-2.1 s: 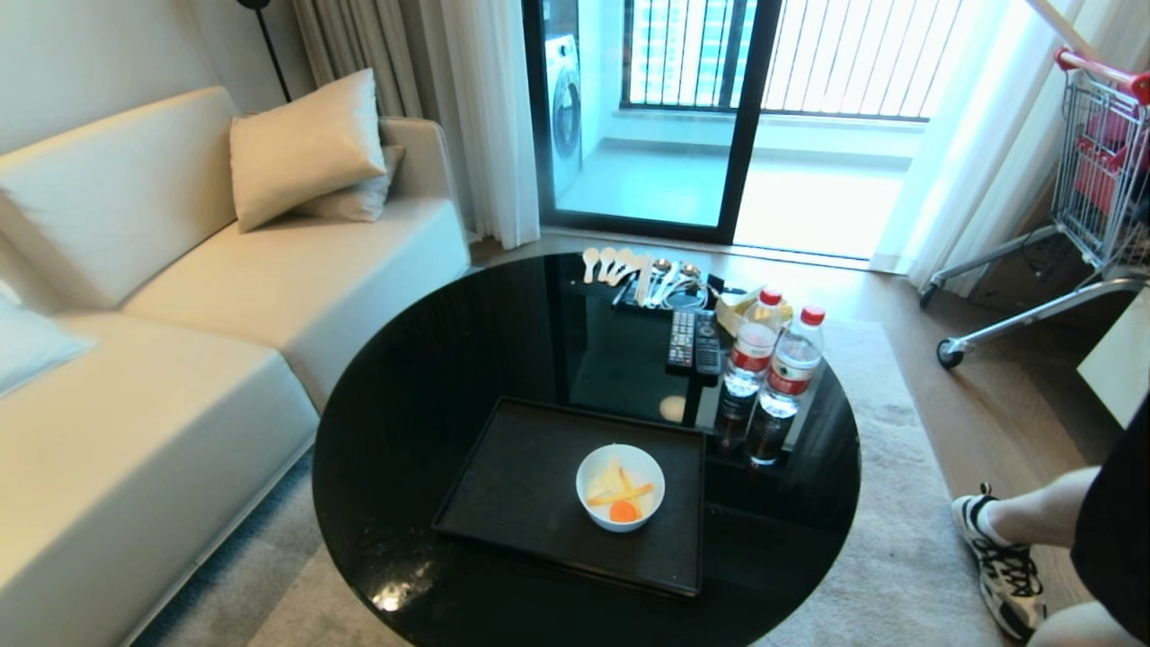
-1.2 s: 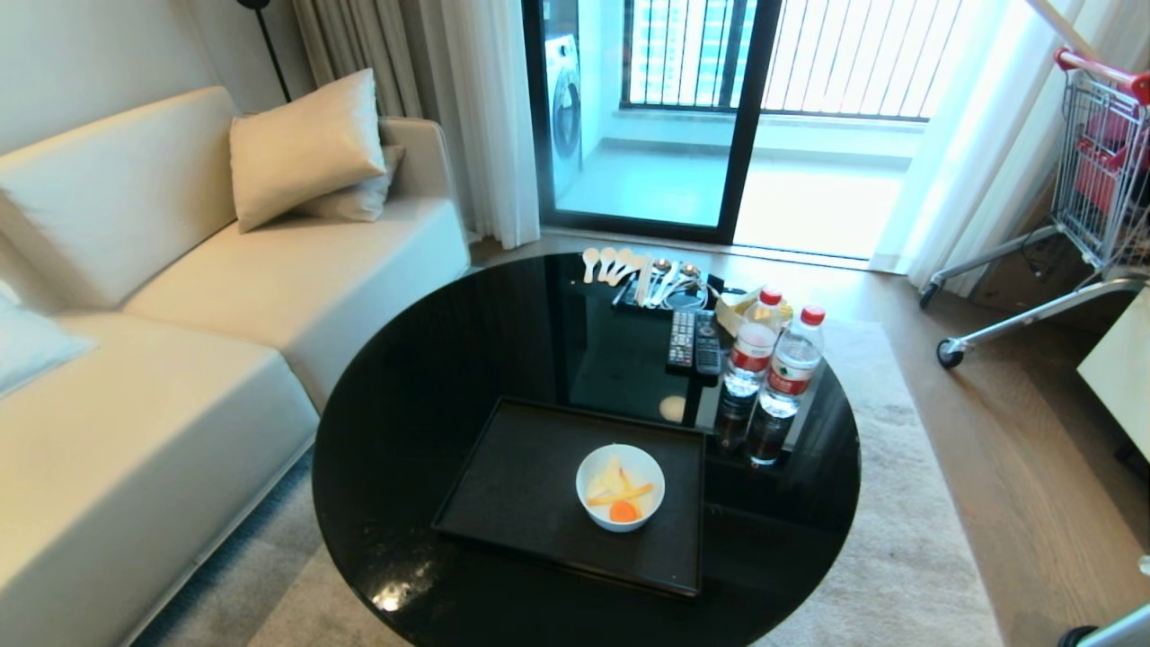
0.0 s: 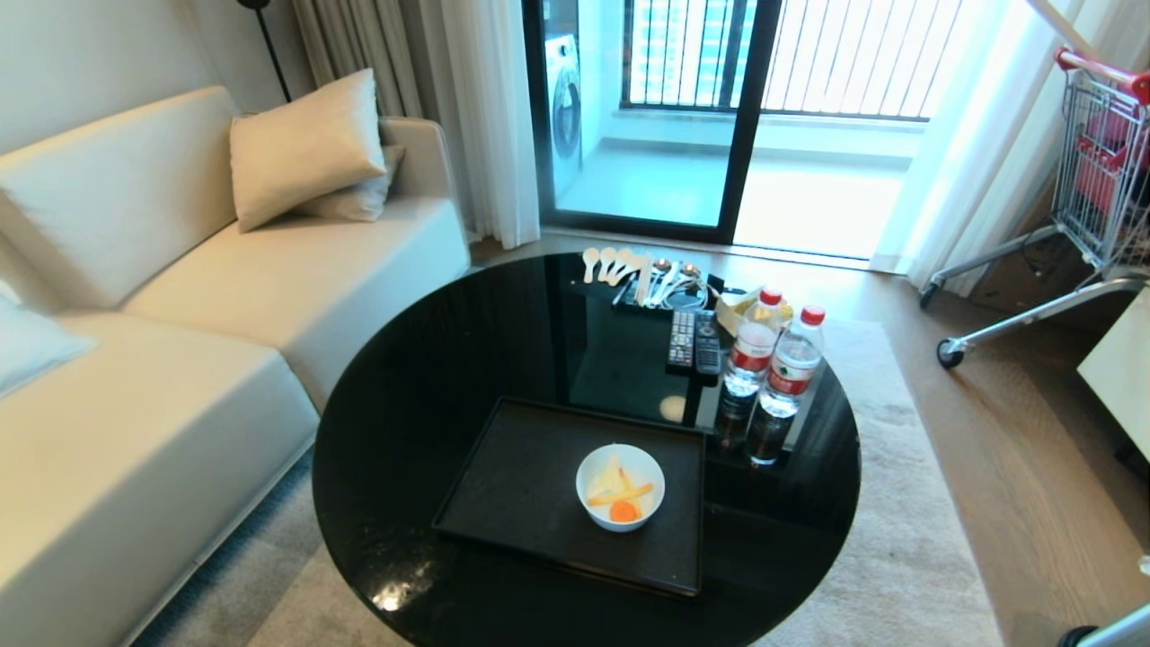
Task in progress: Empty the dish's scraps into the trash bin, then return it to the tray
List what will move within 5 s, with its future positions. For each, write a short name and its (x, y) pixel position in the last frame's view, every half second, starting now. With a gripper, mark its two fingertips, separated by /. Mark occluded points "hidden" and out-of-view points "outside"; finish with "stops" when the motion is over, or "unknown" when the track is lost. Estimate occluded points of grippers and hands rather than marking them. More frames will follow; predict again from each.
robot's right gripper: outside (925, 313)/(927, 312) (763, 315)/(765, 315) (724, 389)/(725, 389) (705, 452)/(707, 452) (669, 467)/(689, 471) (644, 467)/(699, 476) (628, 470)/(694, 479) (631, 475)/(700, 483) (624, 469)/(694, 477) (622, 468)/(691, 476)

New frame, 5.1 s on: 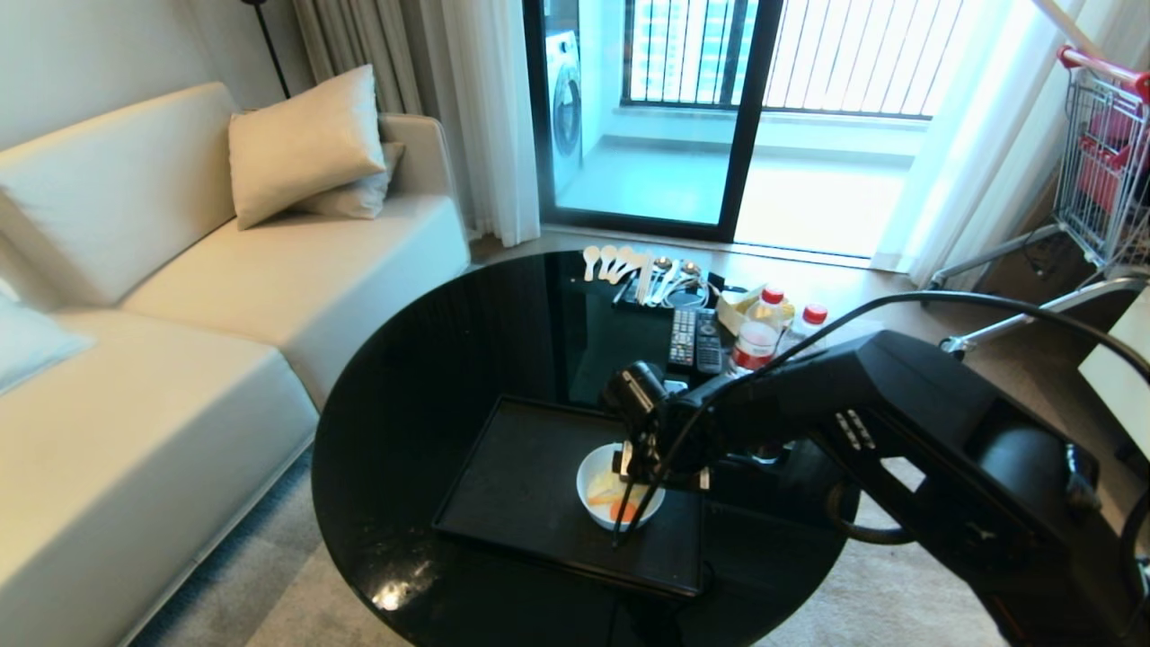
white bowl with food scraps: (620, 487) (620, 487) (623, 479) (629, 471) (641, 462) (682, 430) (775, 409) (891, 464) (994, 566) (1004, 576) (1013, 586)
robot's right gripper: (622, 468)/(691, 476) (636, 472)/(690, 478) (663, 482)/(666, 482) (670, 483)/(672, 483) (676, 460)/(679, 461) (716, 444)/(719, 445) (817, 408)/(820, 409) (947, 486)/(951, 488) (1040, 594)/(1044, 596) (1055, 611)/(1059, 614) (1059, 617)/(1063, 620)

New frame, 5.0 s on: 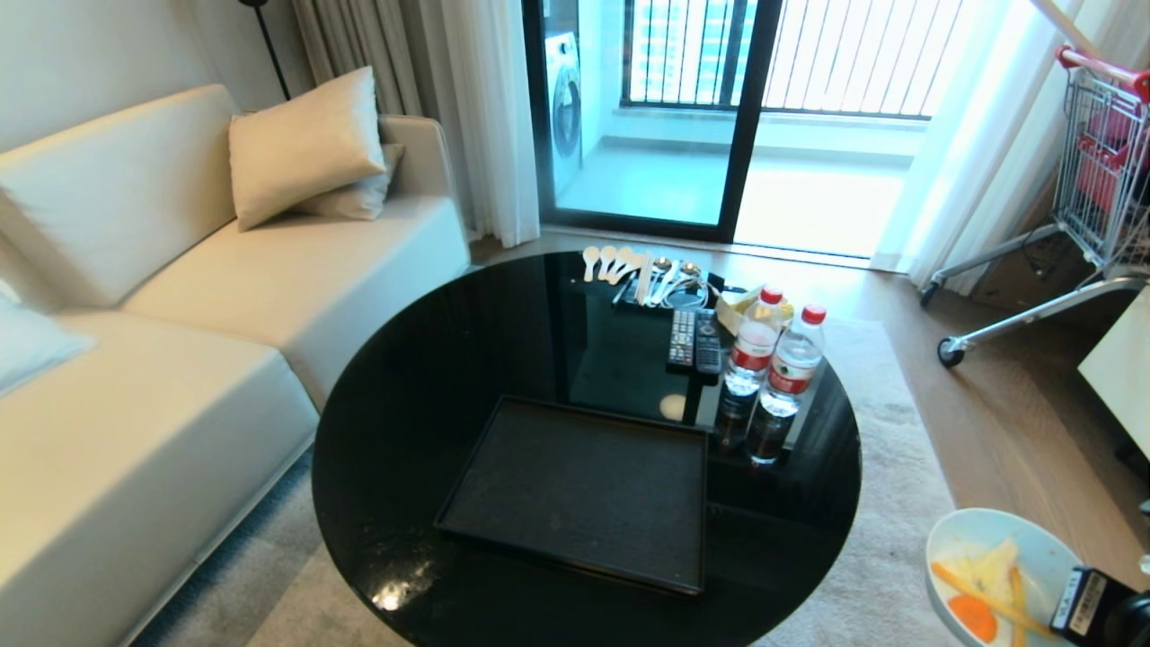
white bowl with food scraps: (1013, 586) (1013, 592) (1012, 596) (1010, 599) (1008, 602) (1009, 603) (1011, 605) (1012, 606) (1011, 608) (1010, 612) (1011, 618)
robot's right gripper: (1059, 617)/(1063, 620) (1059, 624)/(1064, 627) (1060, 631)/(1065, 634) (1057, 636)/(1062, 638) (1060, 642)/(1064, 645) (1060, 643)/(1064, 645) (1062, 644)/(1067, 645) (1063, 645)/outside outside outside outside

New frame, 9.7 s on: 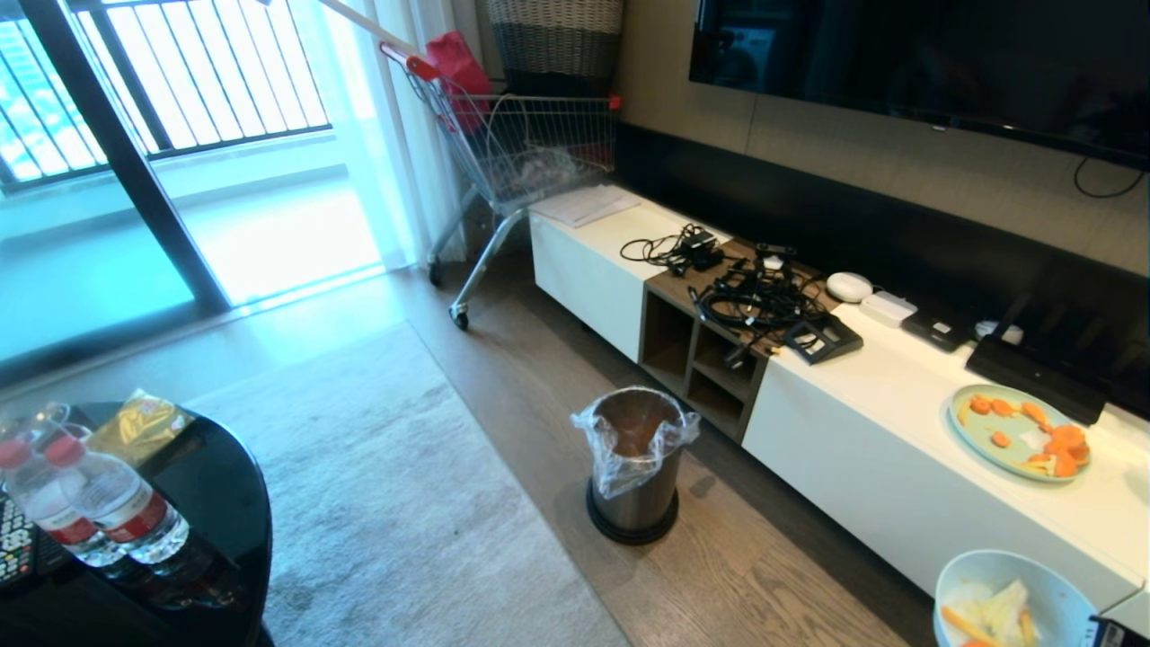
white bowl with food scraps: (1017, 620) (1017, 613) (990, 563) (963, 522) (933, 479) (918, 460) (911, 457) (906, 452) (893, 406) (852, 294) (792, 229)
robot's right gripper: outside outside (1037, 587)/(1042, 589) (1006, 544)/(1011, 546) (972, 498)/(976, 500) (957, 482)/(961, 484) (951, 477)/(954, 479) (949, 476)/(953, 478) (935, 431)/(939, 433) (895, 308)/(898, 309) (835, 215)/(838, 216)

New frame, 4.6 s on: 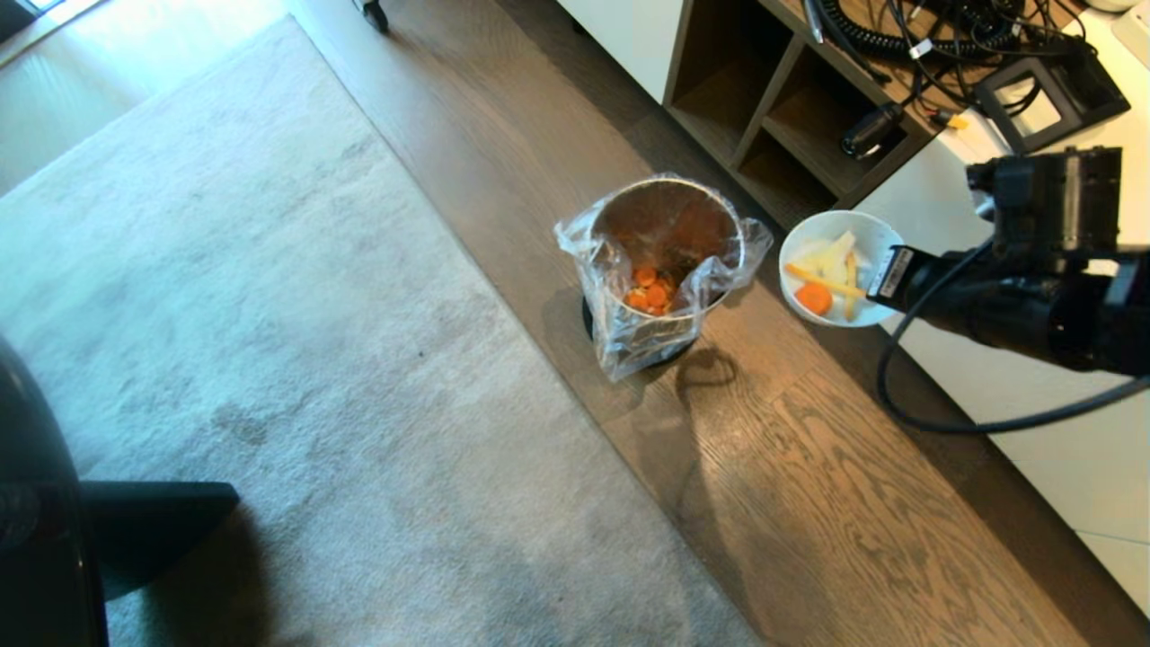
white bowl with food scraps: (843, 270) (780, 219) (716, 168) (692, 130) (675, 149) (658, 206) (687, 223) (679, 200) (670, 188) (668, 181) (666, 175)
robot's right gripper: (882, 284)/(885, 285) (825, 202)/(828, 203) (751, 174)/(754, 175) (729, 136)/(731, 137) (712, 147)/(715, 148) (689, 189)/(692, 188) (724, 199)/(727, 197) (720, 160)/(723, 158) (699, 149)/(701, 146) (695, 134)/(698, 131) (690, 130)/(692, 127)

